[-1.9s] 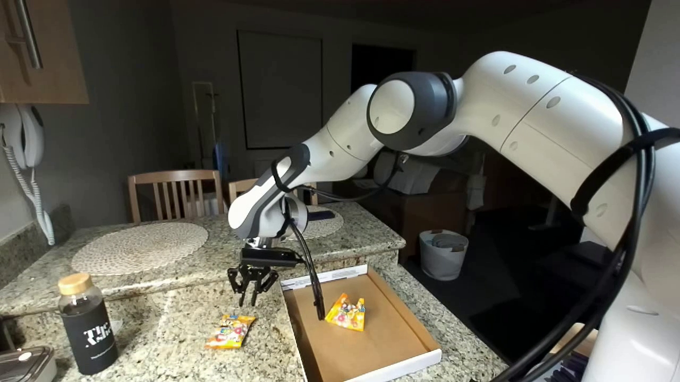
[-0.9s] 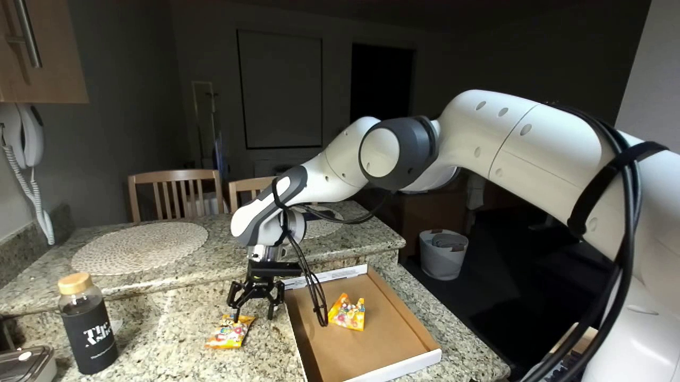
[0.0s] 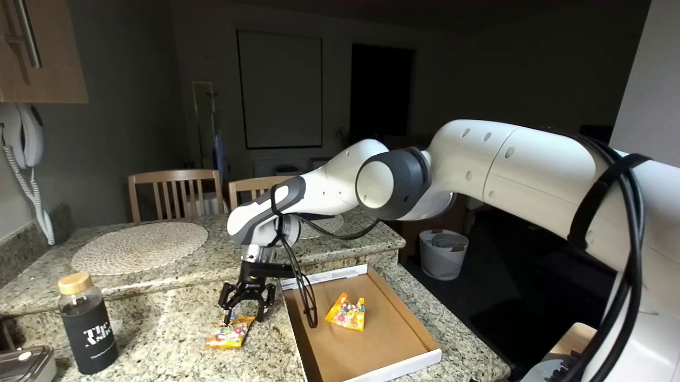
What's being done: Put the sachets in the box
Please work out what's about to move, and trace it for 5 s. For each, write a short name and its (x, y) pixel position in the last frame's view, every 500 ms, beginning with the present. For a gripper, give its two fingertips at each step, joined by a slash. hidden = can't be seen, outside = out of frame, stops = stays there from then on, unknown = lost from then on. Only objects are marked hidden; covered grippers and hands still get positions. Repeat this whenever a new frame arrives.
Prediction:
yellow-orange sachet: (231, 332) (217, 339) (212, 346) (214, 346) (215, 346) (215, 346) (216, 345) (223, 344) (229, 341) (228, 338) (233, 316)
gripper: (259, 321)/(229, 323) (246, 326)/(230, 327) (236, 328)/(234, 328) (237, 318)/(234, 318) (237, 325)/(232, 325) (228, 326)/(207, 329) (235, 324)/(203, 334) (240, 332)/(207, 344) (239, 341)/(218, 350) (229, 346)/(224, 348) (234, 327)/(231, 327)

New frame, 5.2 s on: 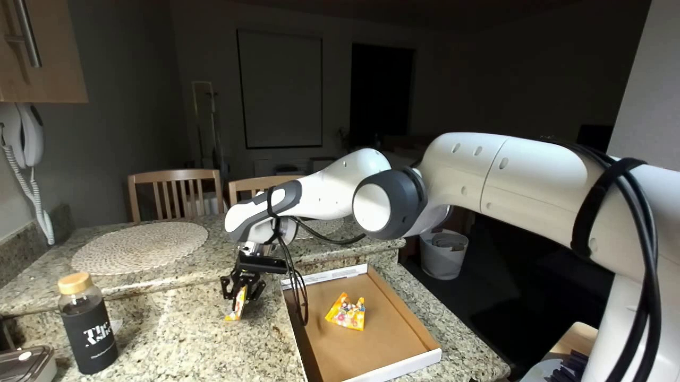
yellow-orange sachet: (237, 305) (244, 302) (251, 299) (262, 294) (280, 286) (317, 281) (328, 303) stops
gripper: (237, 311)/(234, 311) (236, 301)/(234, 301) (241, 303)/(238, 302) (260, 303)/(258, 302) (284, 300)/(283, 298) (334, 275)/(332, 265) (358, 251)/(353, 230) (342, 265)/(328, 238) (358, 297)/(333, 274) (403, 308)/(371, 295) (414, 307)/(380, 299)

